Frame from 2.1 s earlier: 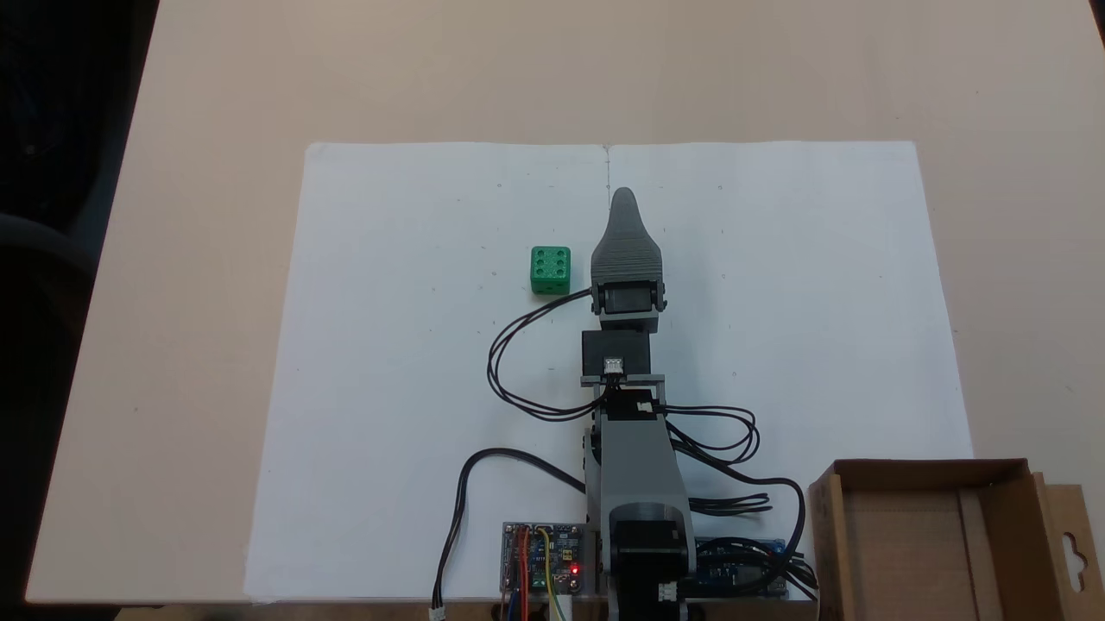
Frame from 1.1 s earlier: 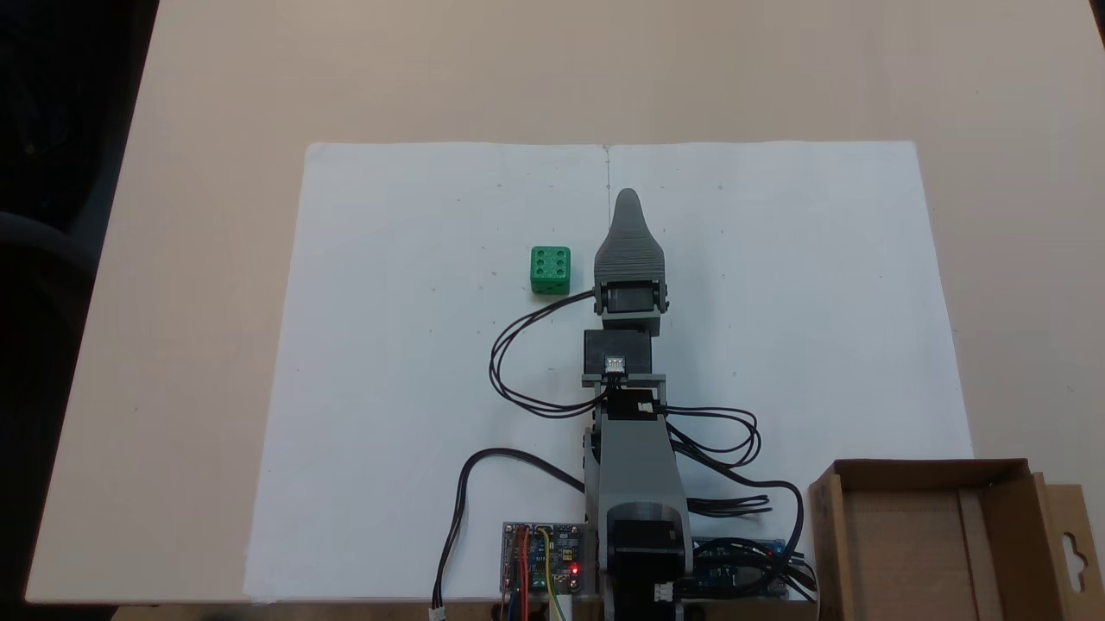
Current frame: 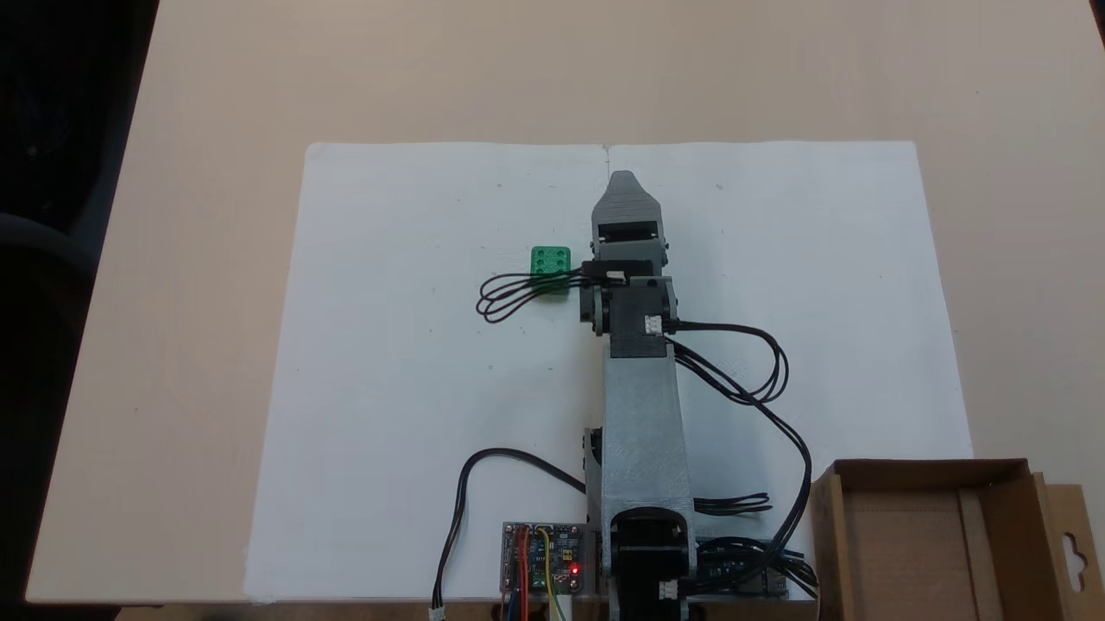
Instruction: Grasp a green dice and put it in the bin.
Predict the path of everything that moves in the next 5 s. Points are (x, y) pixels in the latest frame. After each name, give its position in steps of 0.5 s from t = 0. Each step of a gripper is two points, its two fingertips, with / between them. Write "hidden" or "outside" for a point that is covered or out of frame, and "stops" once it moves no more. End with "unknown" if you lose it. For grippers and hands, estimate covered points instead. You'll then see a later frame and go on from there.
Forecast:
gripper: (623, 150)/(623, 210) (606, 217)/(600, 278) (578, 231)/(572, 287) (570, 218)/(562, 270) (557, 218)/(550, 269) (556, 221)/(548, 270) (554, 224)/(546, 272) (554, 227)/(546, 274) (552, 226)/(544, 271) (550, 237)/(544, 270) (548, 243)/(544, 268)

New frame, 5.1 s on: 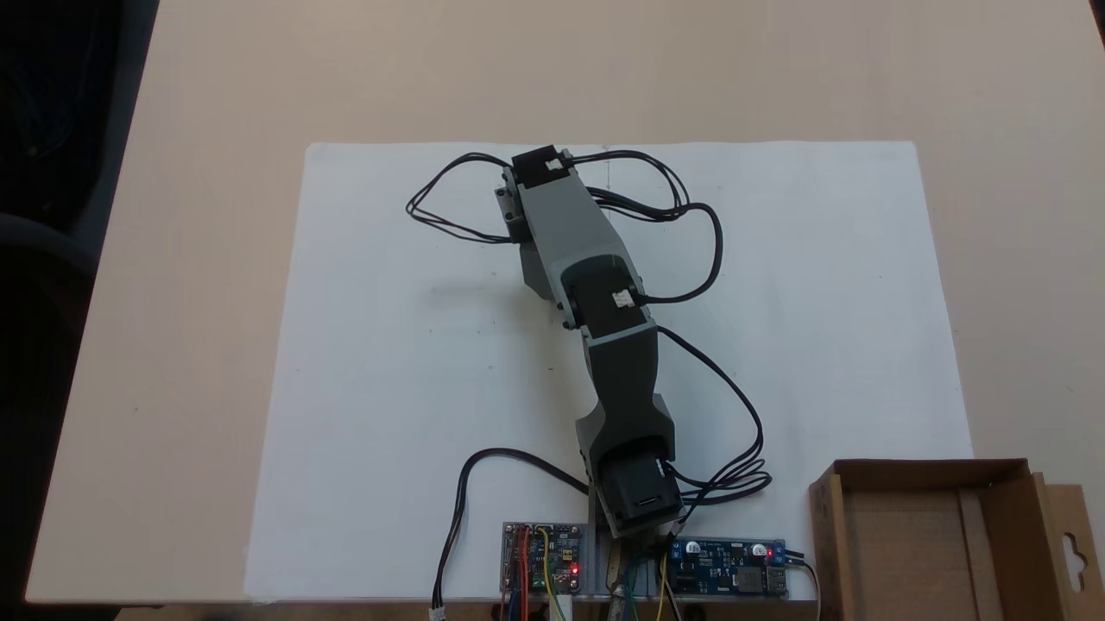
green dice: hidden hidden hidden hidden hidden hidden (958, 580) (917, 584) stops
gripper: (553, 239)/(548, 264) (674, 165)/(656, 191) (876, 167)/(846, 188) (1015, 296)/(976, 309) (1055, 458)/(1012, 462) (1045, 542)/(1001, 543) (1083, 550)/(1006, 551) outside/(1064, 363) (978, 73)/(924, 132) (694, 18)/(678, 87) (646, 166)/(637, 221)

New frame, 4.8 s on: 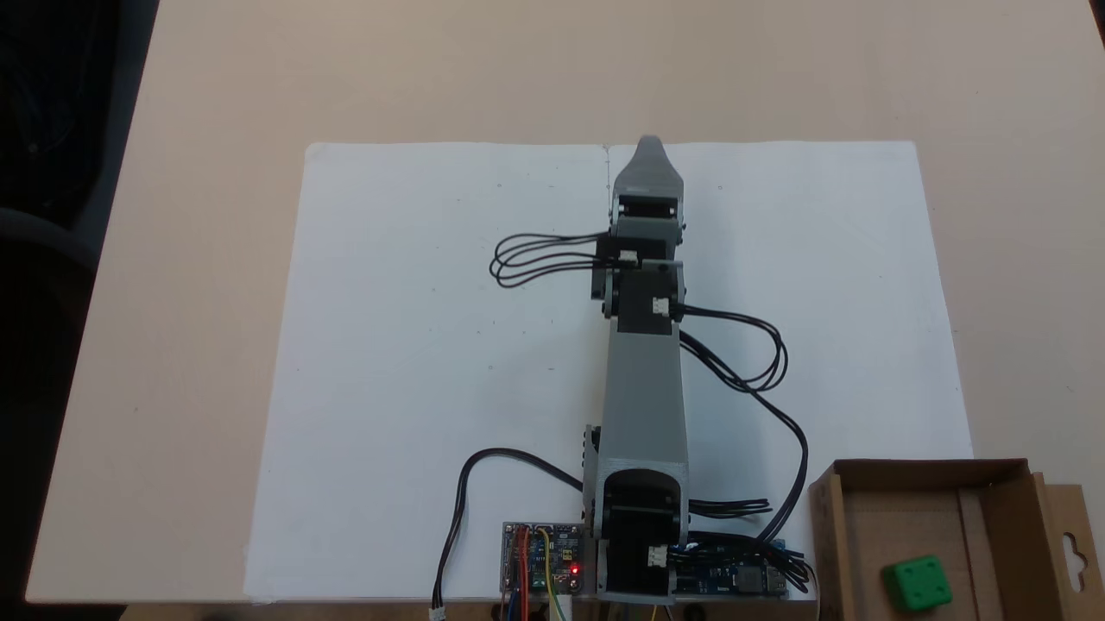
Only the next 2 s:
gripper: (651, 117)/(641, 176) (642, 200)/(634, 248) (643, 205)/(635, 240) (650, 194)/(642, 206) (651, 197)/(643, 204)

